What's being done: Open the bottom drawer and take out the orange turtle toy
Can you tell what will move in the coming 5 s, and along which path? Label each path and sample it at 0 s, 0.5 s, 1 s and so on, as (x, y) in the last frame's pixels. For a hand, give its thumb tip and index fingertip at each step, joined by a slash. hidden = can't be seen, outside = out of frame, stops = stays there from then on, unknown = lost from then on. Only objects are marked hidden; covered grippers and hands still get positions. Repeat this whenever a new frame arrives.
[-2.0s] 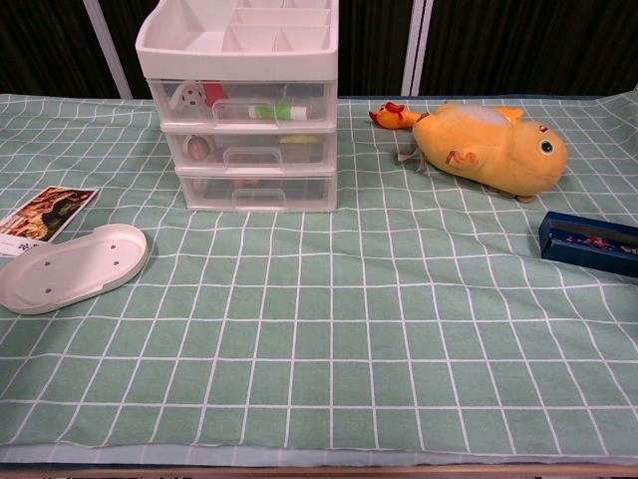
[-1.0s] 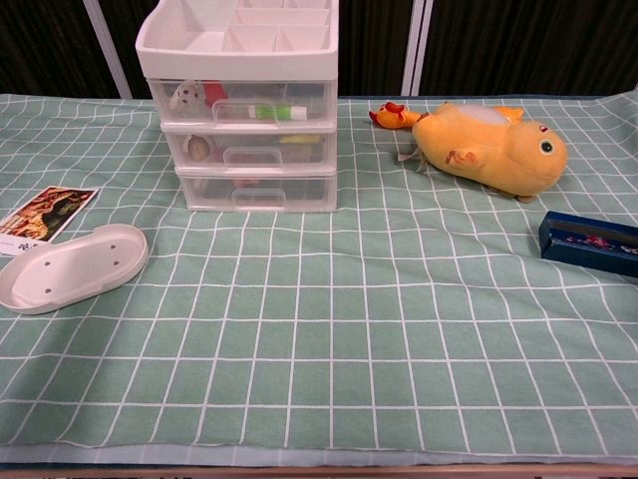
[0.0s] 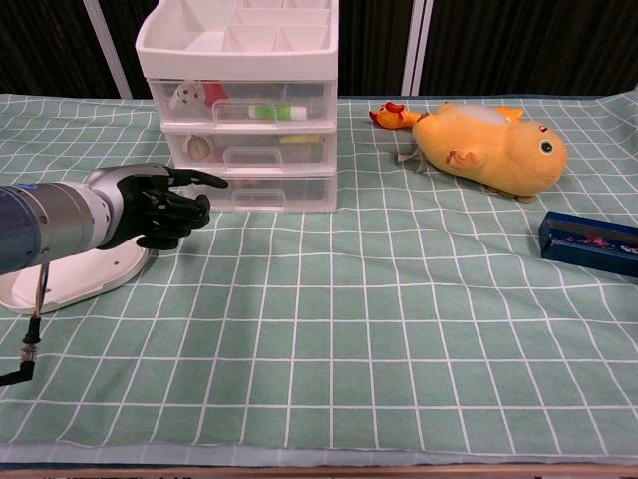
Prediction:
white plastic drawer cabinet: (248, 104) (248, 104) (248, 104) (248, 104) (252, 104) (265, 104) (262, 110) stops
clear plastic drawer: (260, 184) (260, 184) (260, 184) (260, 184) (263, 184) (274, 186) (272, 195) (272, 200) stops
orange and pink turtle toy: (245, 179) (245, 179) (245, 179) (245, 179) (248, 178) (259, 179) (259, 186) (258, 190) stops
black and silver robot hand: (203, 199)/(226, 185) (234, 204)/(250, 192) (257, 212)/(269, 202) (270, 214)/(279, 204) (278, 212)/(287, 203) (286, 214)/(299, 206) (277, 228)/(294, 220) (265, 237)/(282, 229) (252, 231)/(273, 219) (233, 205)/(259, 184) (227, 215)/(252, 197)

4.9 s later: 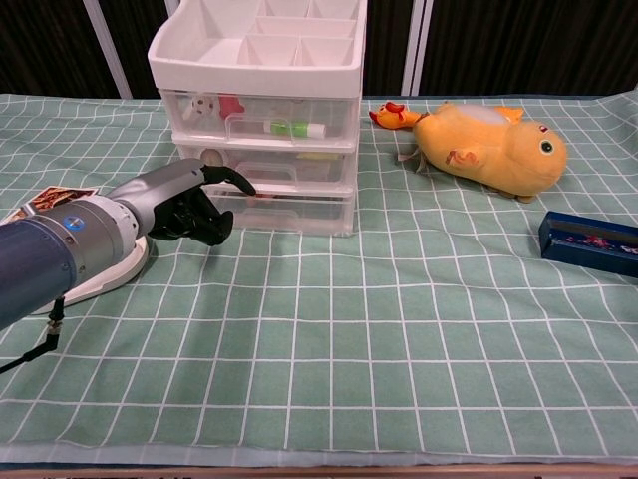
clear plastic drawer: (272, 202) (269, 212) (261, 232) (248, 249) (242, 253) stops
orange and pink turtle toy: (258, 192) (254, 197) (244, 212) (231, 230) (225, 236) stops
black and silver robot hand: (228, 214)/(253, 193) (220, 222)/(245, 216) (205, 235)/(227, 238) (190, 255)/(209, 252) (185, 246)/(203, 228) (186, 216)/(200, 191) (191, 233)/(204, 215) (200, 235)/(215, 215) (183, 234)/(207, 216) (191, 238)/(221, 224) (201, 243)/(240, 232)

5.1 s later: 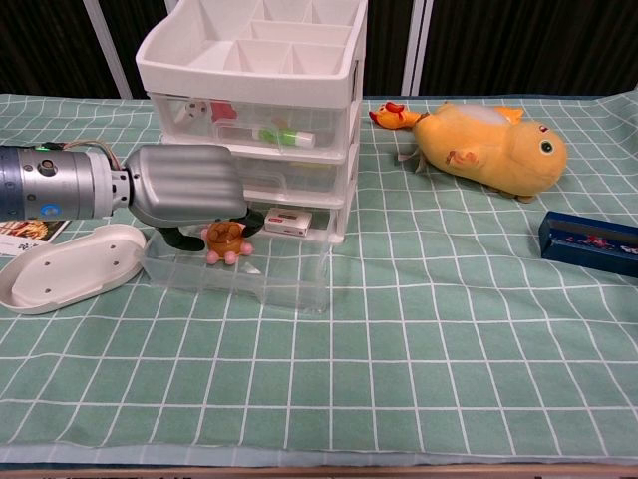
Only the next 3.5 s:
orange and pink turtle toy: (225, 236) (220, 243) (224, 219) (207, 201) (151, 314) (151, 335) stops
black and silver robot hand: (202, 244)/(244, 234) (206, 249)/(230, 244) (210, 228)/(235, 219) (187, 211)/(216, 201) (128, 322)/(159, 315) (104, 333)/(183, 310) (72, 270)/(157, 219) outside

